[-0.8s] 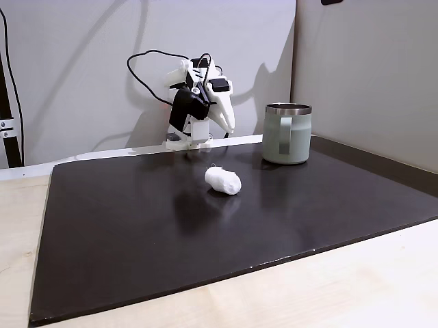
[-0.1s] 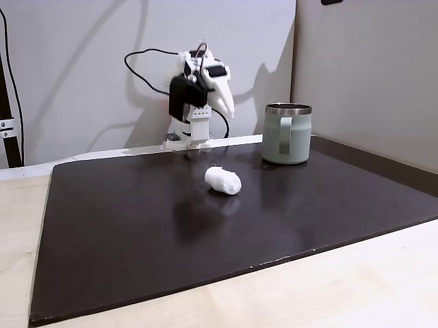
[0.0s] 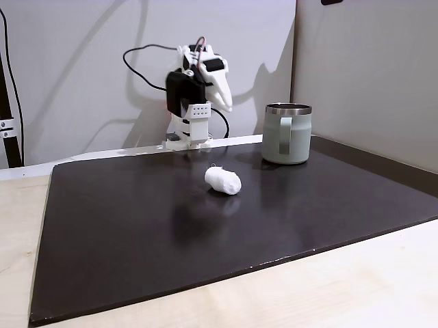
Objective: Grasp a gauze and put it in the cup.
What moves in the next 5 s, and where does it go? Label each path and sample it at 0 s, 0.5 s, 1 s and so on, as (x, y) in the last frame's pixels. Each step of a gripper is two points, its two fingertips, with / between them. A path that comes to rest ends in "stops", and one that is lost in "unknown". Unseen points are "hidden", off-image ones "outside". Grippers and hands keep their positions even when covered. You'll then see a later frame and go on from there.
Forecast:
white gauze roll: (223, 180) (223, 180) (223, 180) (223, 180) (223, 180) (222, 181) (221, 182) (220, 172) (220, 147) (230, 118) (256, 85)
white robot gripper: (231, 110)/(228, 111) (220, 93)/(221, 96) (203, 94)/(217, 99) (193, 126)/(220, 130) (206, 159)/(230, 161) (213, 182)/(234, 180) (213, 191)/(230, 186) (216, 181)/(229, 176) (217, 154)/(228, 150) (231, 124)/(237, 122) (263, 89)/(261, 88)

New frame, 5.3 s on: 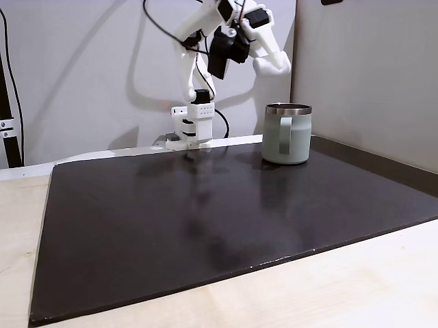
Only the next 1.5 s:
white gauze roll: (272, 65) (279, 75) (284, 94) (285, 98)
white robot gripper: (282, 68)/(276, 68) (296, 81)/(281, 81) (297, 100)/(285, 99) (298, 102)/(285, 102)

